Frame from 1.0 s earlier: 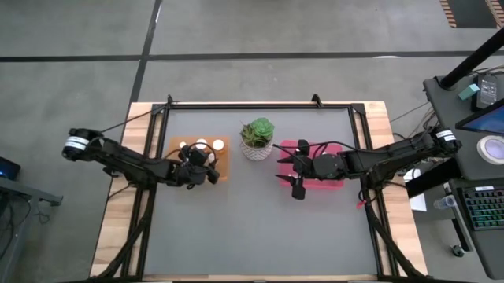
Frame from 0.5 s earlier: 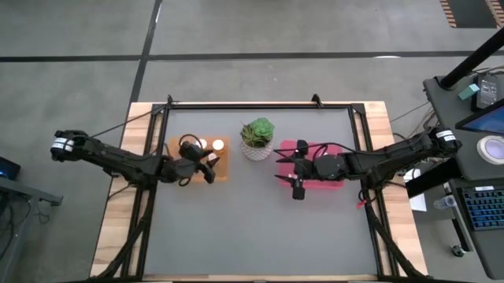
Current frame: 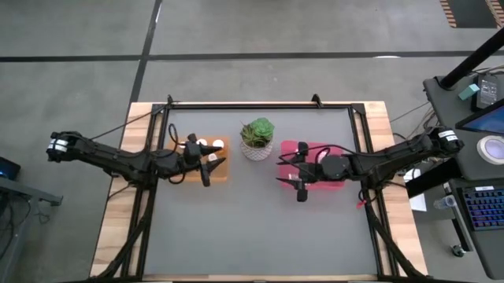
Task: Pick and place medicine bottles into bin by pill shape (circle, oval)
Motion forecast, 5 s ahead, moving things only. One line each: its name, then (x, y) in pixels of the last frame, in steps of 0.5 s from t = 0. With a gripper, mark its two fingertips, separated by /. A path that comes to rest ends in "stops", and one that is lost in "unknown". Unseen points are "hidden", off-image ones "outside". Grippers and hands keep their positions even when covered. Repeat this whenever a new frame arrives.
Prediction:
robot's left gripper: (222, 149)/(225, 157) (223, 146)/(226, 156) (217, 143)/(219, 154) (216, 143)/(219, 154) (209, 144)/(210, 152) (203, 147)/(204, 149) (198, 150)/(198, 150) (190, 150)/(190, 150) (198, 159)/(198, 159) stops
robot's right gripper: (275, 177)/(275, 164) (290, 172)/(291, 158) (298, 167)/(299, 154) (306, 162)/(308, 148) (313, 152)/(316, 139) (316, 152)/(319, 139) (323, 149)/(326, 137) (328, 151)/(332, 139) (322, 155)/(326, 143) (320, 157)/(322, 147) (320, 157)/(322, 147)

